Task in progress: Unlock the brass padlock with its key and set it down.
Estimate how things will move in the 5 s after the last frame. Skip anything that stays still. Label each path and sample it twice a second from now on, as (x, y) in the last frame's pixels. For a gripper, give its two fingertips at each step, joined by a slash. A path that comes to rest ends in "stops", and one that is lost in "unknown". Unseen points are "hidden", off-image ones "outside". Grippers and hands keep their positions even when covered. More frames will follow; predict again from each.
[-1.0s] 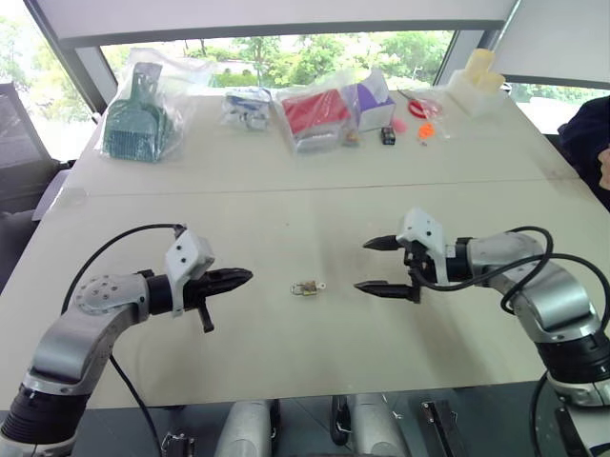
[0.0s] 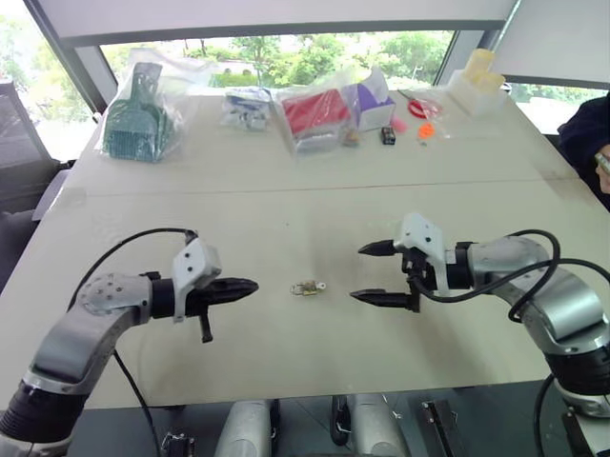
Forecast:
brass padlock: (304, 288) (305, 290) (306, 293) (303, 286) (286, 245) (277, 223) (279, 219) (281, 229) (274, 229) stops
small silver key: (320, 287) (321, 288) (322, 291) (320, 284) (302, 243) (294, 223) (296, 220) (298, 230) (292, 230) (292, 232) hidden
left gripper: (258, 287)/(256, 284) (284, 295)/(283, 287) (307, 299)/(306, 286) (318, 293)/(316, 278) (300, 252)/(298, 237) (292, 230)/(290, 217) (295, 226)/(293, 212) (295, 238)/(294, 224) (289, 237)/(287, 224) stops
right gripper: (357, 251)/(350, 294) (359, 252)/(348, 294) (360, 253)/(347, 297) (356, 248)/(341, 292) (328, 214)/(317, 260) (304, 188)/(296, 234) (295, 216)/(295, 222) (294, 228)/(294, 232) (288, 226)/(289, 232) (282, 223)/(285, 238) (277, 227)/(280, 237)

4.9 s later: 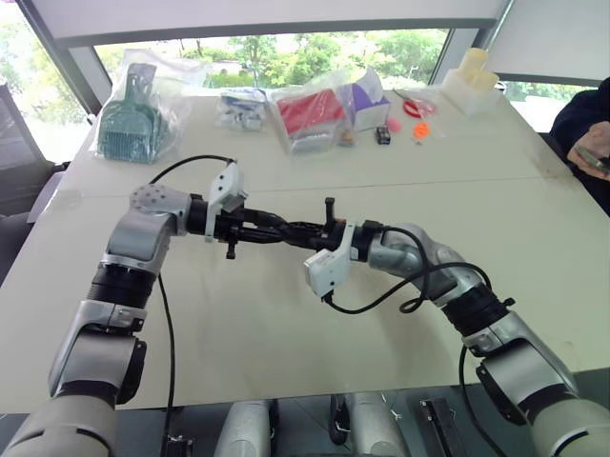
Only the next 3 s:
brass padlock: (272, 229) (273, 230) (274, 231) (274, 232) (274, 230) (289, 233) (302, 238)
left gripper: (287, 237)/(286, 224) (283, 238)/(284, 219) (275, 230)/(274, 211) (270, 235)/(269, 229) (267, 233)/(265, 231) (255, 240)/(253, 237) (251, 243)/(249, 240)
right gripper: (277, 227)/(280, 237) (275, 227)/(277, 237) (275, 225)/(278, 236) (276, 225)/(279, 236) (276, 225)/(278, 236) (291, 230)/(294, 240) (303, 236)/(306, 246)

